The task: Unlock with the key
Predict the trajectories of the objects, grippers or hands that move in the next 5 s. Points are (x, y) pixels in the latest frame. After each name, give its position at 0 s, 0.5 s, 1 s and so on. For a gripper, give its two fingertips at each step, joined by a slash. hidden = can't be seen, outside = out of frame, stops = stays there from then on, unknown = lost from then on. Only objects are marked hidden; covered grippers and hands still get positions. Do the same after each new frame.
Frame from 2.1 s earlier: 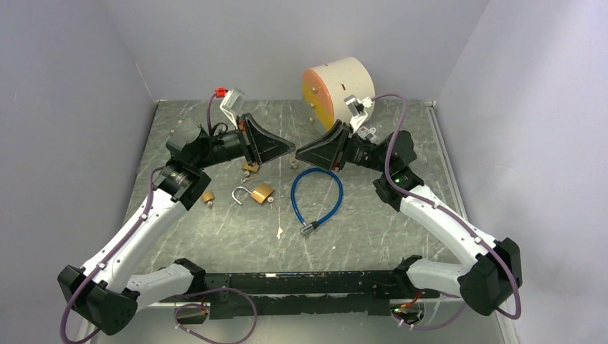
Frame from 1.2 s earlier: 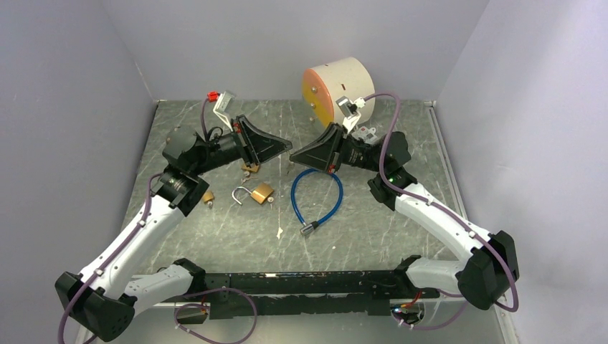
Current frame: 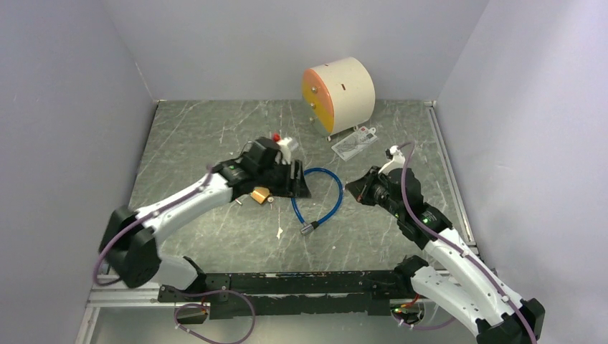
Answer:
blue cable lock: (316, 200) (316, 200) (316, 200) (295, 191) (289, 186) (289, 181) stops
small silver keys: (346, 191) (356, 211) (360, 216) (349, 214) (337, 210) (326, 205) (317, 201) (318, 200) stops
robot's left gripper: (295, 193)/(309, 194) (314, 216)/(325, 221) (320, 220)/(325, 224) (312, 208)/(312, 208) (311, 175)/(312, 175) (312, 172)/(312, 171) stops
robot's right gripper: (348, 185)/(348, 185) (360, 206)/(360, 206) (363, 211)/(363, 211) (359, 210)/(359, 210) (329, 215)/(329, 215) (318, 205)/(318, 205) (319, 199)/(319, 199) (321, 198)/(321, 198) stops

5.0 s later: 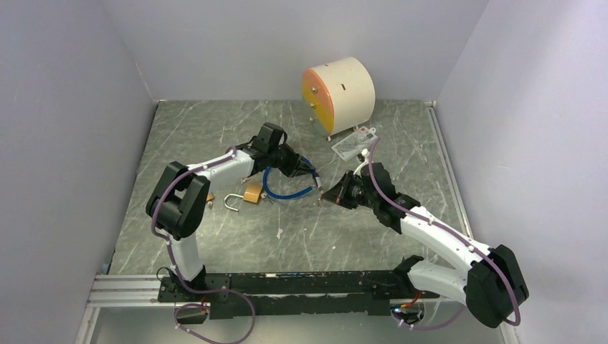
blue cable lock: (291, 179) (288, 177) (288, 173) (306, 162) (314, 156) (322, 180) (322, 191) (317, 192) (313, 191) (321, 188) (332, 185)
small silver keys: (321, 198) (317, 195) (316, 189) (316, 175) (318, 163) (323, 163) (319, 166) (308, 180) (298, 190) (291, 193) (285, 192)
robot's left gripper: (314, 170)/(314, 170) (313, 169)/(314, 169) (311, 163)/(312, 163) (316, 151)/(316, 151) (320, 139)/(320, 139) (324, 136)/(324, 136) (322, 137)/(322, 137) (309, 157)/(309, 156) (294, 160)/(294, 160) (290, 164)/(290, 164) (295, 166)/(295, 166)
robot's right gripper: (324, 195)/(324, 195) (322, 194)/(322, 194) (318, 186)/(318, 186) (316, 174)/(316, 174) (319, 161)/(319, 161) (327, 154)/(328, 162) (342, 168)/(352, 175) (322, 202)/(335, 203) (320, 215)/(330, 214) (341, 209)/(341, 209) (370, 201)/(370, 201)

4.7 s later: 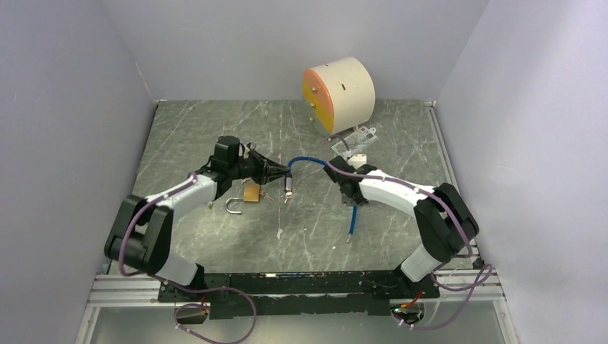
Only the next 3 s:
small silver keys: (287, 197) (283, 188) (275, 187) (270, 189) stops
robot's left gripper: (290, 170)/(290, 170) (296, 166)/(296, 166) (286, 169)/(290, 166) (274, 153)/(289, 148) (233, 144)/(257, 139) (156, 178)/(189, 170) (129, 197)/(165, 188)
robot's right gripper: (357, 202)/(357, 202) (374, 201)/(374, 201) (377, 201)/(377, 201) (366, 191)/(382, 192) (379, 159)/(407, 168) (404, 158)/(433, 172) (402, 155)/(432, 167)

